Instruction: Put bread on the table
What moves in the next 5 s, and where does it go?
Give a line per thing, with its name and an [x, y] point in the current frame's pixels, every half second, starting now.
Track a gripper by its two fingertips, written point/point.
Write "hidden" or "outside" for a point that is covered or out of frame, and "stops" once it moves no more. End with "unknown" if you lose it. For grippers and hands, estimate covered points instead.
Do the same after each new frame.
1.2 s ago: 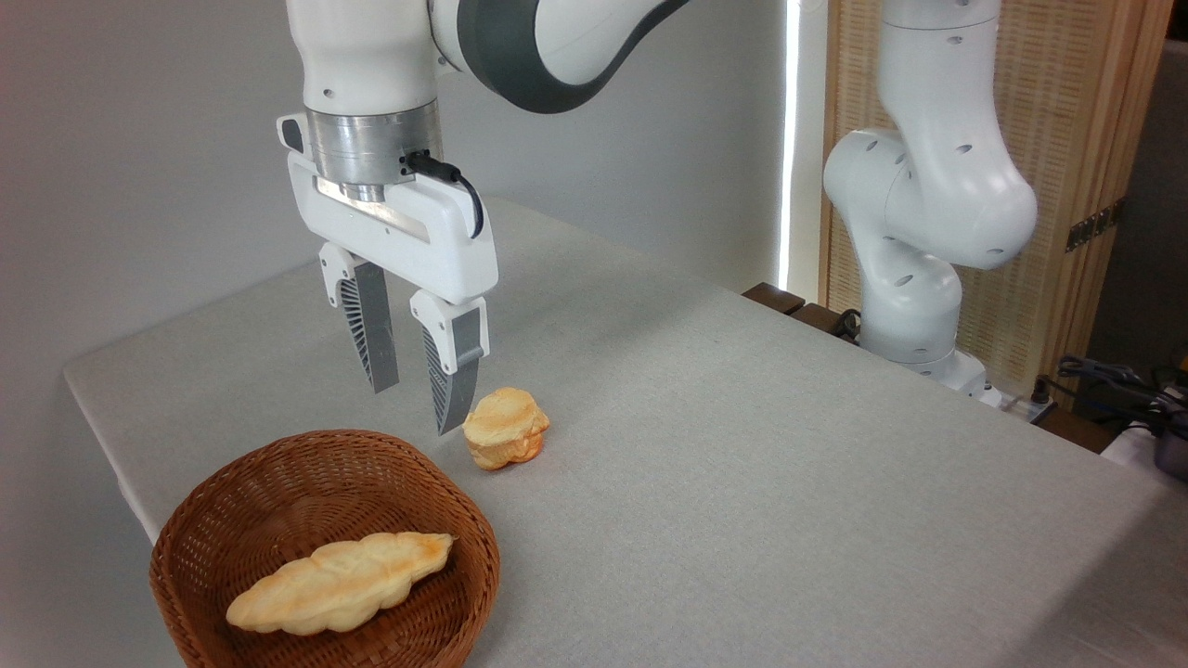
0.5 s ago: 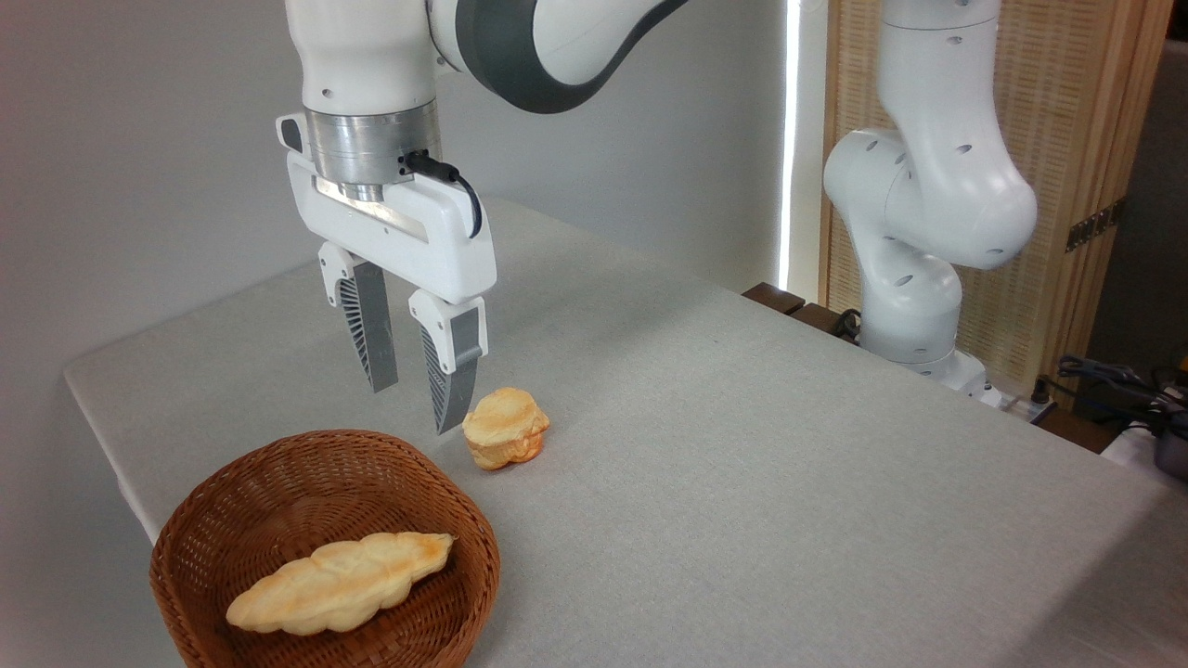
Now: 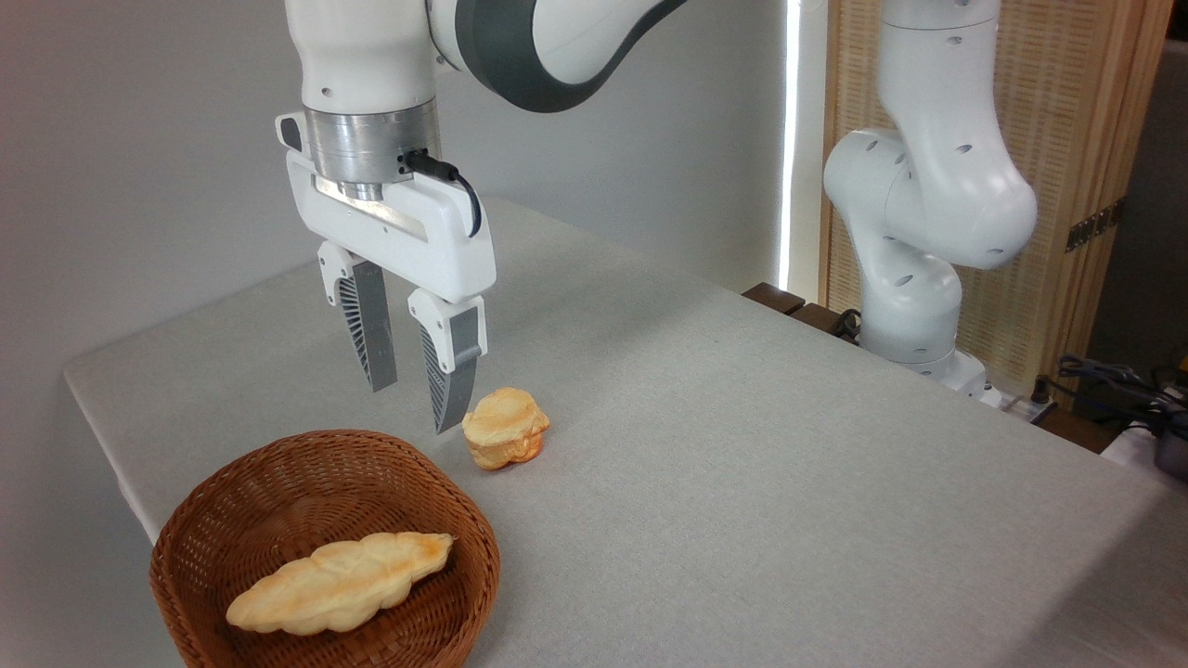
long ridged bread roll: [340, 583] [340, 583] [340, 583] [340, 583] [340, 583] [340, 583] [340, 583] [335, 581] [331, 576] [333, 580] [318, 560]
robot gripper: [384, 388]/[447, 430] [383, 389]/[447, 431] [383, 389]/[446, 432] [382, 390]/[445, 434] [377, 393]/[440, 436] [359, 415]/[420, 462] [347, 500]/[398, 558] [356, 545]/[393, 603] [353, 559]/[389, 613] [354, 565]/[380, 604] [338, 541]/[362, 571]

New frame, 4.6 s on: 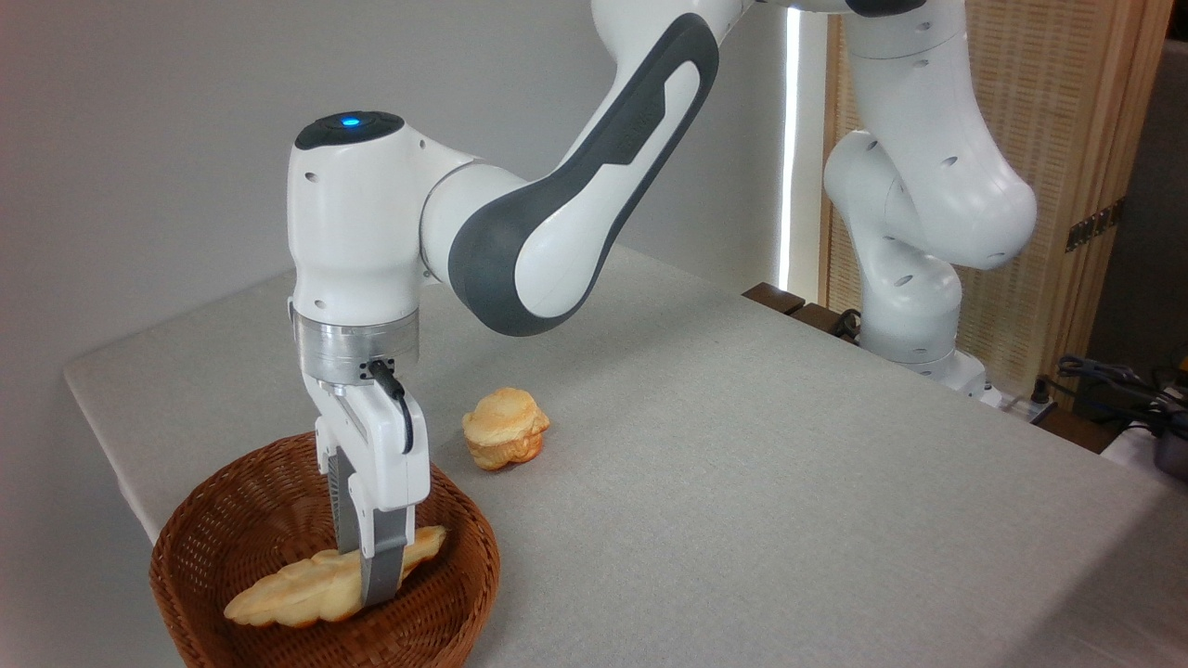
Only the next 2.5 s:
long ridged bread roll: [334, 581] [314, 555] [431, 462] [531, 393] [583, 417] [624, 430]
robot gripper: [354, 566]/[379, 601] [334, 534]/[358, 564] [442, 437]/[475, 462] [537, 366]/[575, 386] [529, 364]/[572, 392] [464, 358]/[529, 401]

